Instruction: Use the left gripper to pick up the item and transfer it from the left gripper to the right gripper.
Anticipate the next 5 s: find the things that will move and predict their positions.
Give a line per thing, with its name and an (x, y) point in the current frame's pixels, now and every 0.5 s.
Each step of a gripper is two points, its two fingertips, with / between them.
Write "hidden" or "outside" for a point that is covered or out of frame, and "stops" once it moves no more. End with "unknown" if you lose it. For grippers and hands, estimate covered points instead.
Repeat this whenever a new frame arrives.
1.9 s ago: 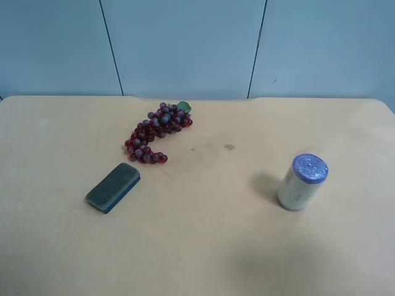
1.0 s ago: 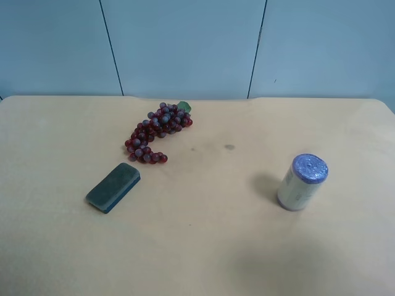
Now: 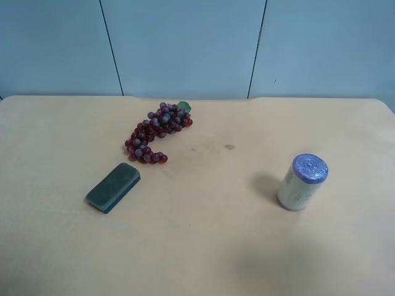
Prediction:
dark felt board eraser: (113, 187) (113, 187) (113, 187) (113, 187) (113, 187) (113, 187) (113, 187) (113, 187) (112, 185) (111, 177) (105, 166)
left gripper: outside (40, 194)/(9, 182) (83, 196)/(51, 176) (96, 197)/(64, 176) (112, 199)/(81, 176) (119, 204)/(88, 179) (125, 207)/(93, 182) (123, 207)/(95, 185) (118, 204)/(99, 187) (115, 196)/(97, 179) (108, 186)/(90, 169)

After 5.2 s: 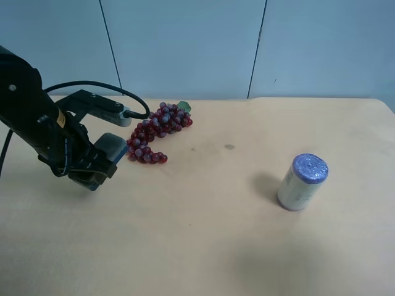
dark felt board eraser: (99, 162) (103, 164) (108, 167) (112, 167) (117, 160) (115, 161) (115, 162) (115, 162) (120, 158) stops
left gripper: (101, 183)/(84, 165) (98, 189)/(84, 161) (95, 196)/(84, 157) (93, 200)/(85, 152) (98, 193)/(89, 144) (97, 193)/(88, 143) (97, 194)/(88, 144) (97, 194)/(88, 144) (101, 190)/(92, 140) stops
right gripper: outside outside outside outside outside outside (380, 151)/(394, 166) (263, 116)/(288, 138) (232, 114)/(249, 141) (206, 124)/(223, 149) (169, 141)/(193, 162)

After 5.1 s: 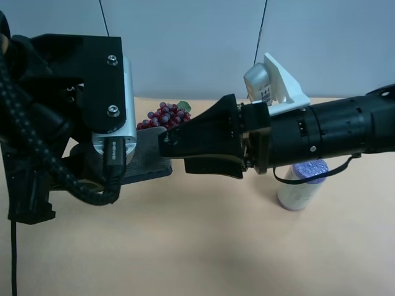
dark felt board eraser: (120, 158) (120, 158) (120, 158) (118, 154) (118, 154) (118, 154) (118, 154) (122, 153) (127, 153) (129, 152) (127, 144)
left gripper: (102, 189)/(93, 140) (102, 189)/(93, 140) (102, 189)/(93, 140) (103, 188)/(93, 136) (93, 201)/(77, 111) outside outside outside outside outside outside
right gripper: (160, 145)/(186, 165) (127, 139)/(157, 158) (111, 147)/(139, 162) (113, 158)/(124, 162) (113, 158)/(124, 162) (113, 158)/(124, 162) (113, 158)/(124, 162) (116, 157)/(127, 161) (119, 156)/(130, 161) (121, 155)/(131, 160) (119, 147)/(129, 152)

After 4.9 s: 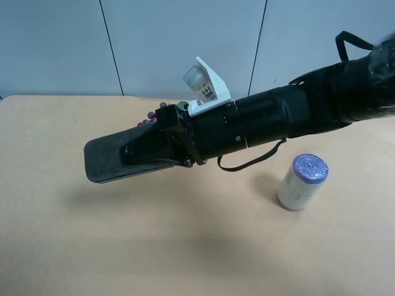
dark felt board eraser: (129, 152) (121, 117) (206, 76) (238, 96) (252, 107) (258, 104) (262, 110) (265, 125) (269, 139) stops
right gripper: (121, 155)/(131, 160) (112, 119)/(123, 126) (197, 73)/(205, 82) (232, 91)/(238, 100) (246, 102)/(252, 111) (251, 99)/(257, 108) (254, 92)/(267, 102) (255, 81)/(282, 93) (256, 70)/(297, 84) (305, 64)/(340, 88) (354, 59)/(384, 92)

